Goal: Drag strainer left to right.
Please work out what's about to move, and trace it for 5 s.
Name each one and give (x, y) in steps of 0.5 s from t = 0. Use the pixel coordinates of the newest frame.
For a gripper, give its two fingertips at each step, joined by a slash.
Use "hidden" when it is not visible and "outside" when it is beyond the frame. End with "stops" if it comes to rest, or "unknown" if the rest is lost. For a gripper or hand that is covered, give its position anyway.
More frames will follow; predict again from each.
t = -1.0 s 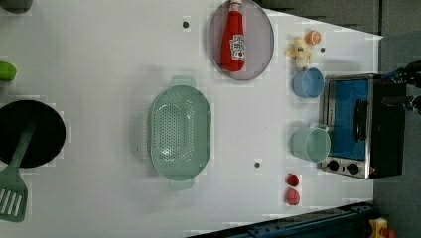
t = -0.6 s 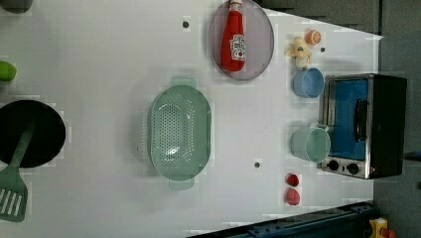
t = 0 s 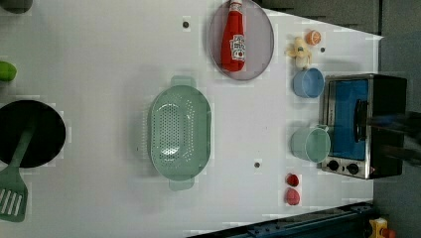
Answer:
green oval strainer: (180, 133) (180, 133) (180, 133) (180, 133) (181, 133) (185, 131) (199, 131) (214, 132) (230, 133) (249, 134) (264, 131)
black robot gripper: (367, 122)/(380, 151) (229, 127)/(252, 157) (183, 124)/(196, 158) (169, 129)/(178, 162) (177, 120)/(184, 152) (191, 112)/(196, 142) (206, 112)/(210, 142) (220, 114)/(223, 143) (233, 117)/(236, 145) (250, 118)/(253, 145) (266, 114)/(269, 140)

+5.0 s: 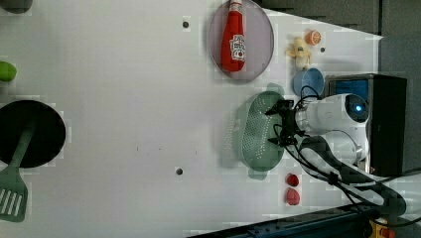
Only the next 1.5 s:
green oval strainer: (263, 131) (275, 131) (281, 131) (282, 131)
black robot gripper: (265, 114)/(268, 140) (278, 114)/(280, 140) (282, 116)/(287, 141) (308, 118)/(319, 148)

